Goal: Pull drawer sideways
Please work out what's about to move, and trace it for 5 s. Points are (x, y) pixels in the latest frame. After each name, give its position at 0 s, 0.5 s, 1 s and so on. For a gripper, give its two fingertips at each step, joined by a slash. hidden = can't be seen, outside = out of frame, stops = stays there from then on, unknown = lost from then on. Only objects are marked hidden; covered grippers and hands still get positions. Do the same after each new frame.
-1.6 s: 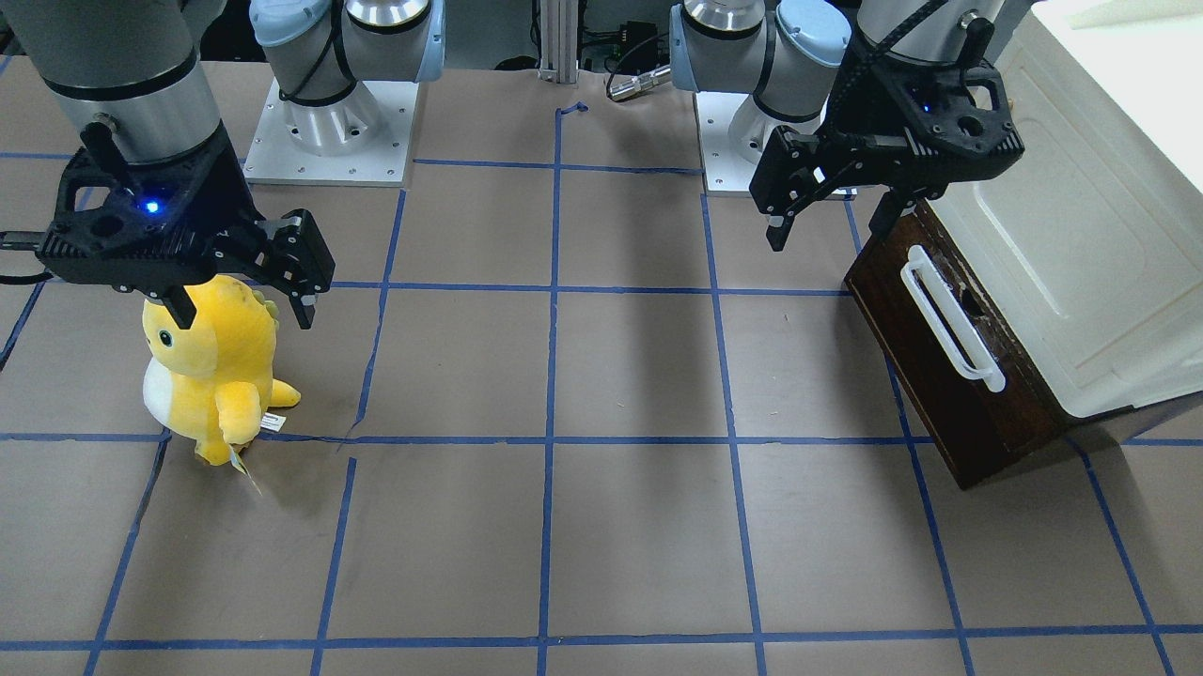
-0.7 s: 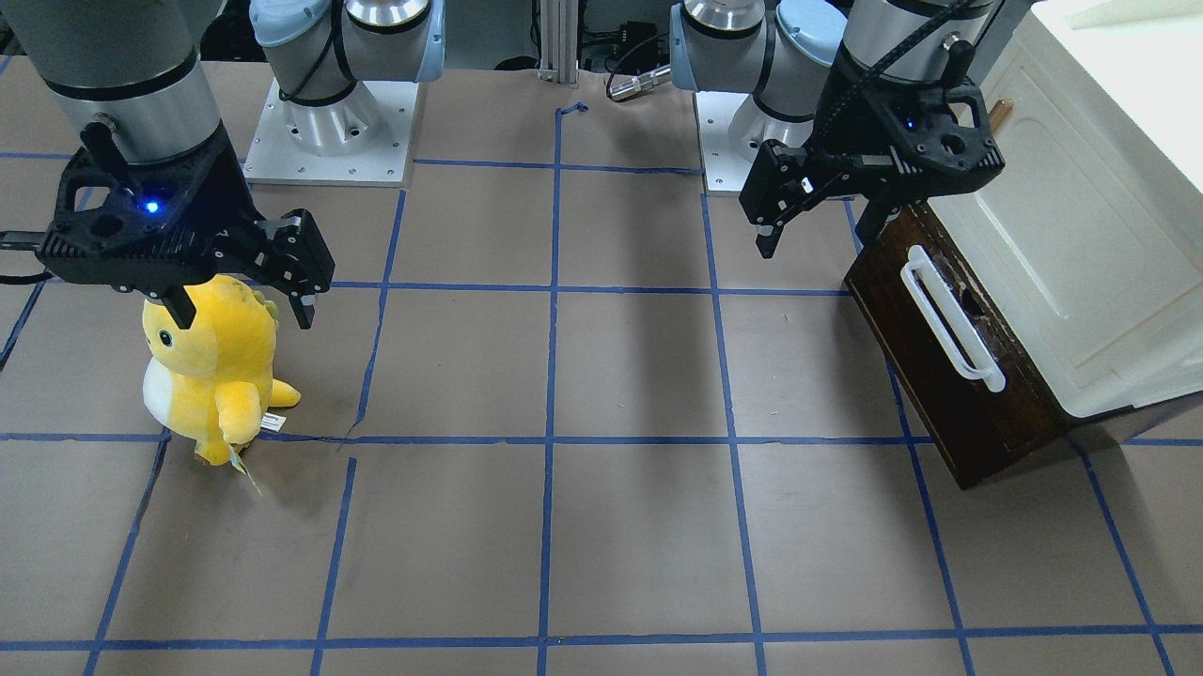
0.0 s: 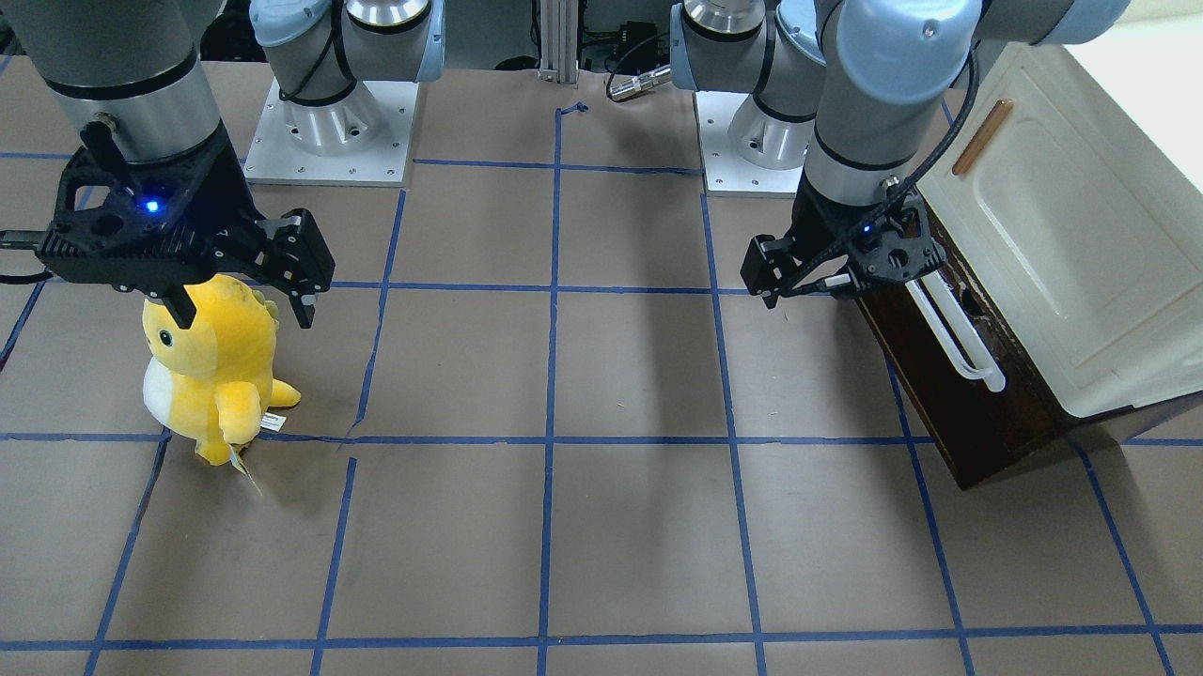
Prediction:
robot's left gripper: (847, 274)/(770, 299) (872, 282)/(802, 316) (911, 279)/(846, 315) (934, 293)/(870, 327) (942, 300)/(882, 331) (934, 305)/(878, 334) (928, 308)/(873, 337) (918, 312)/(862, 342) (913, 317)/(856, 347) (936, 323)/(875, 351) (941, 324)/(885, 352)

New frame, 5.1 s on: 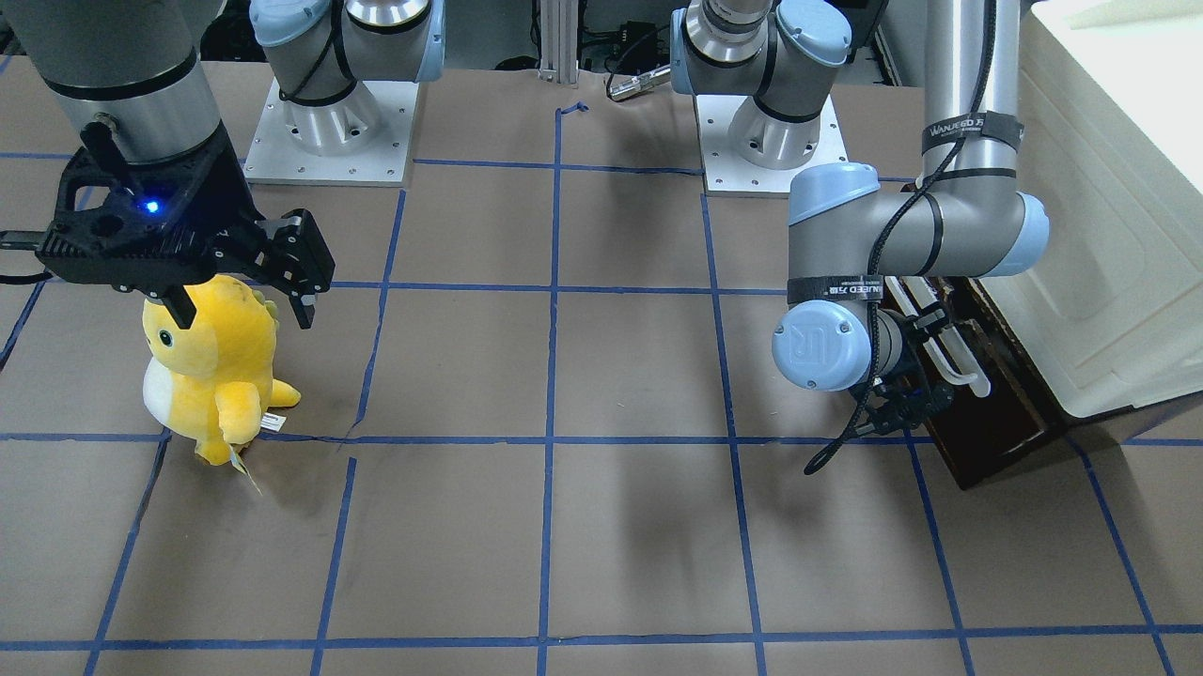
dark wooden drawer with white handle: (981, 334) (966, 337) (952, 339) (937, 341) (925, 344) stops
robot's left gripper: (936, 325)/(883, 353) (912, 328)/(863, 354) (886, 335)/(837, 361) (851, 345)/(801, 371) (838, 342)/(785, 369) (862, 328)/(799, 358) (837, 242)/(756, 273) (789, 183)/(700, 193) (846, 245)/(758, 244) (820, 243)/(730, 236) (808, 234)/(717, 225)

